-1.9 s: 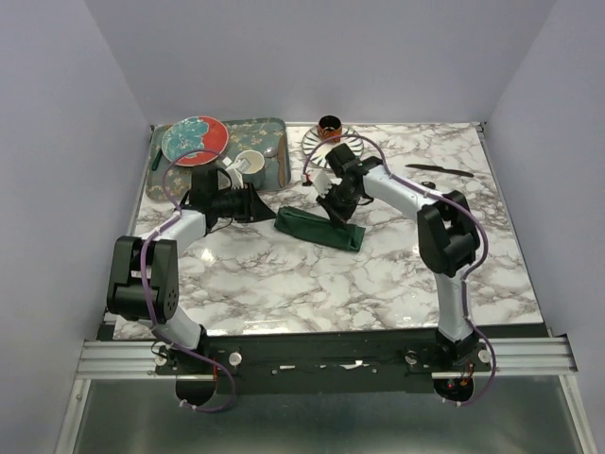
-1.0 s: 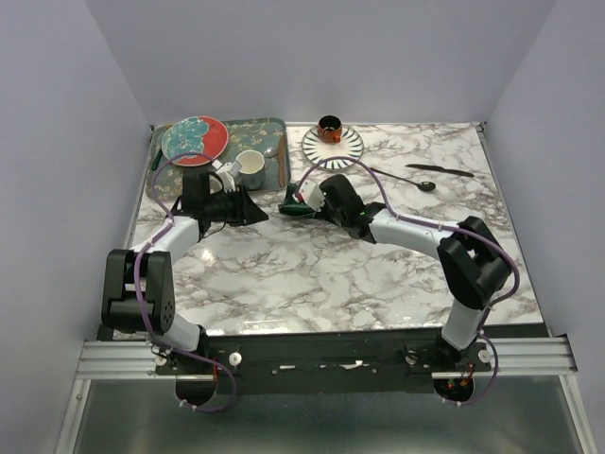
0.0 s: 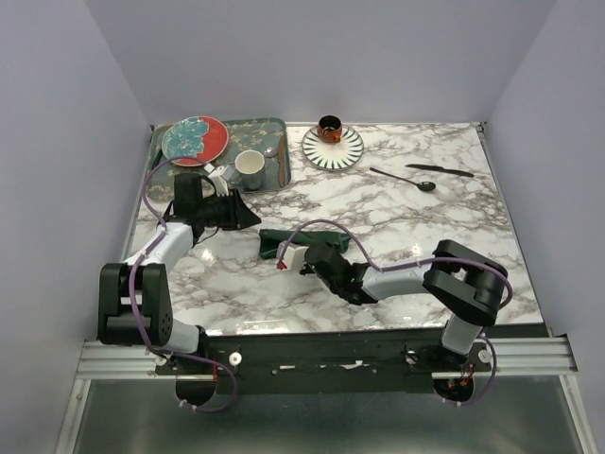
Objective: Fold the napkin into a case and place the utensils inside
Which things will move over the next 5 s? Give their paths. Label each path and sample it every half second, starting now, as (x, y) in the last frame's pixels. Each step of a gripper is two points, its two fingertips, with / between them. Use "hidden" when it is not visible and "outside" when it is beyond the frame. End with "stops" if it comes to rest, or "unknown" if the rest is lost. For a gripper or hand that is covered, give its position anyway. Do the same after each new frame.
dark green napkin: (303, 243) (303, 246) (302, 249) (302, 252) (301, 253) (309, 253) (316, 247) (311, 253) stops
robot's left gripper: (255, 219)/(260, 219) (254, 229)/(259, 230) (270, 246)/(271, 247) (267, 263)/(268, 263) (262, 260)/(263, 260) (268, 251)/(269, 252) (284, 228)/(285, 230) (295, 242)/(297, 243) (286, 192)/(297, 203) (270, 195)/(281, 207) (265, 204)/(275, 212)
robot's right gripper: (317, 243)/(318, 241) (320, 273)/(326, 245) (337, 238)/(343, 225) (336, 269)/(341, 261) (332, 278)/(340, 267) (333, 253)/(345, 239) (331, 278)/(341, 267) (322, 298)/(332, 287) (372, 187)/(392, 172) (430, 144)/(454, 131) (433, 157)/(460, 154)

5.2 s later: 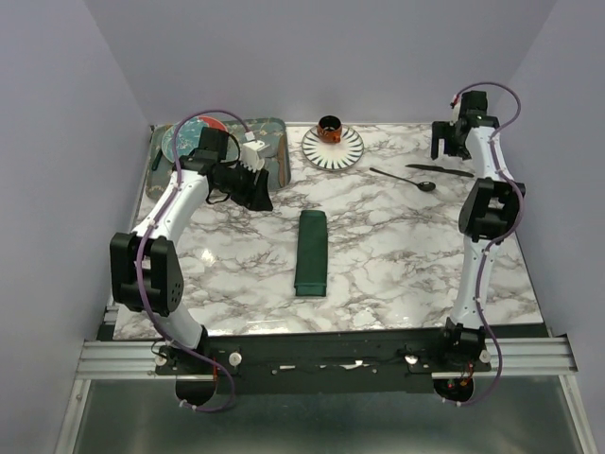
black knife: (440, 170) (439, 170) (439, 170) (438, 172) (437, 182) (435, 192) (433, 201) (430, 212) (425, 223) (423, 227) (422, 227)
black spoon: (405, 180) (404, 180) (403, 180) (402, 181) (401, 188) (400, 195) (399, 202) (398, 212) (398, 228) (398, 235) (398, 235)
robot's left gripper: (263, 201)/(273, 208) (265, 195)/(275, 200) (266, 189)/(276, 193) (267, 187)/(277, 191) (267, 188)/(277, 191) (265, 181)/(275, 185) (265, 181)/(275, 185) (265, 185)/(275, 189) (265, 191)/(275, 194) stops
robot's right gripper: (435, 158)/(462, 159) (448, 166)/(476, 166) (452, 171)/(480, 168) (432, 195)/(459, 189) (449, 146)/(478, 145) (456, 165)/(482, 159) (437, 181)/(463, 173) (423, 221)/(448, 216) (419, 214)/(437, 205) (432, 228)/(436, 211) (432, 237)/(432, 222)

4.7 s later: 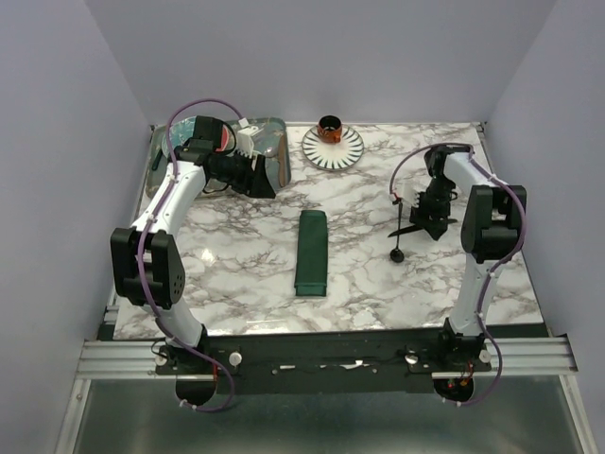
black knife: (423, 227) (422, 227) (421, 227) (421, 226) (420, 226) (419, 226) (418, 225) (417, 224) (411, 222) (411, 222) (409, 228)
robot's right gripper: (434, 240)/(435, 223) (430, 234)/(430, 220) (428, 231)/(426, 214) (424, 226)/(424, 224) (424, 231)/(424, 231) (422, 223)/(422, 210) (423, 233)/(421, 220) (421, 227)/(421, 222) (397, 226)/(397, 219) (414, 229)/(415, 208) (414, 229)/(415, 225)

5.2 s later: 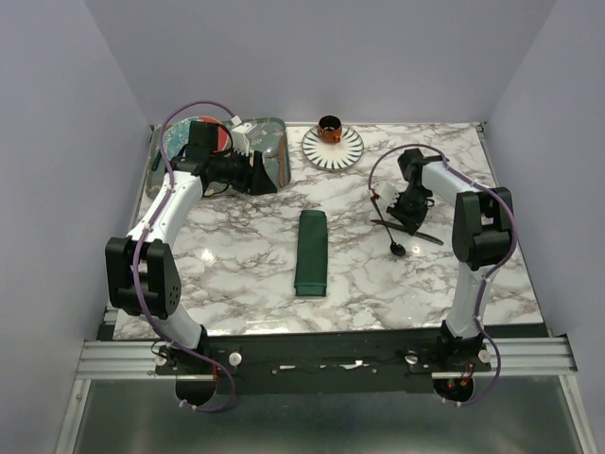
black knife: (407, 231) (404, 232) (403, 226) (407, 208) (376, 196) (353, 196) (345, 198) (337, 196) (336, 193) (333, 193) (329, 183)
robot's left gripper: (266, 184)/(276, 188) (267, 184)/(276, 188) (266, 182)/(276, 185) (264, 182)/(276, 187) (298, 187)/(310, 186) (317, 179)/(328, 173) (325, 176)/(331, 173) (329, 166)/(329, 166) (330, 160)/(330, 160) (320, 160)/(324, 159) (308, 182)/(321, 182)
robot's right gripper: (411, 234)/(411, 232) (402, 238)/(407, 233) (408, 234)/(408, 234) (419, 216)/(419, 216) (380, 199)/(380, 199) (352, 199)/(352, 199) (346, 201)/(346, 201) (340, 202)/(353, 192) (339, 218)/(341, 213) (338, 215)/(338, 215) (333, 206)/(333, 206)

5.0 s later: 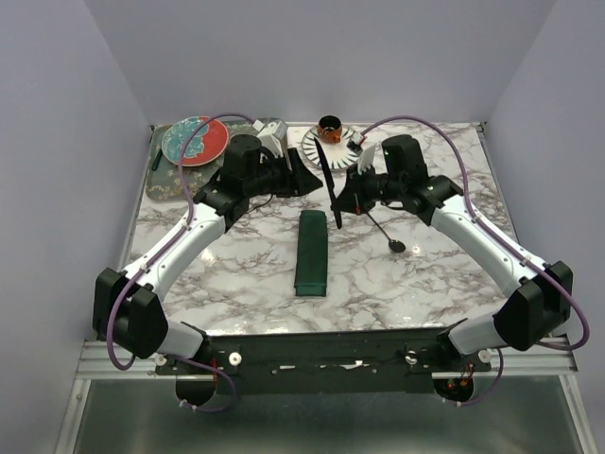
black knife: (329, 183) (330, 188) (329, 185) (328, 185) (326, 185) (320, 188) (309, 199) stops
robot's left gripper: (308, 182)/(321, 182) (312, 179)/(325, 179) (315, 181)/(331, 181) (321, 179)/(331, 179) (327, 177)/(331, 178) (321, 179)/(322, 179) (310, 196)/(312, 196) stops
robot's right gripper: (333, 206)/(333, 206) (333, 211)/(333, 211) (331, 208)/(331, 208) (329, 209)/(329, 209) (327, 209)/(327, 209) (323, 210)/(337, 202) (347, 211)/(367, 203) (357, 209)/(378, 200) (347, 214)/(361, 209) (315, 221)/(323, 215) (309, 222)/(317, 216)

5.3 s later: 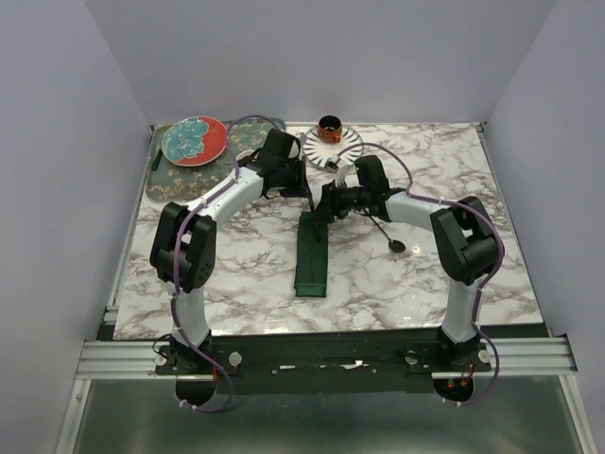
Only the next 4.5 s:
black knife: (311, 201) (309, 201) (305, 191) (313, 170) (324, 183) (324, 183) (323, 184) (315, 180) (308, 185) (305, 212)
robot's left gripper: (310, 195)/(310, 195) (308, 194)/(308, 194) (290, 162)/(302, 160) (288, 143)/(297, 143) (314, 163)/(319, 164) (322, 165)/(325, 166) (325, 166)/(327, 167) (325, 165)/(325, 165) (310, 178)/(310, 178) (306, 204)/(306, 204)
robot's right gripper: (309, 220)/(315, 216) (308, 221)/(310, 220) (303, 210)/(304, 210) (309, 191)/(309, 190) (323, 205)/(321, 204) (322, 208)/(321, 207) (321, 206)/(319, 205) (323, 207)/(316, 202) (339, 202)/(350, 190) (346, 223)/(360, 211)

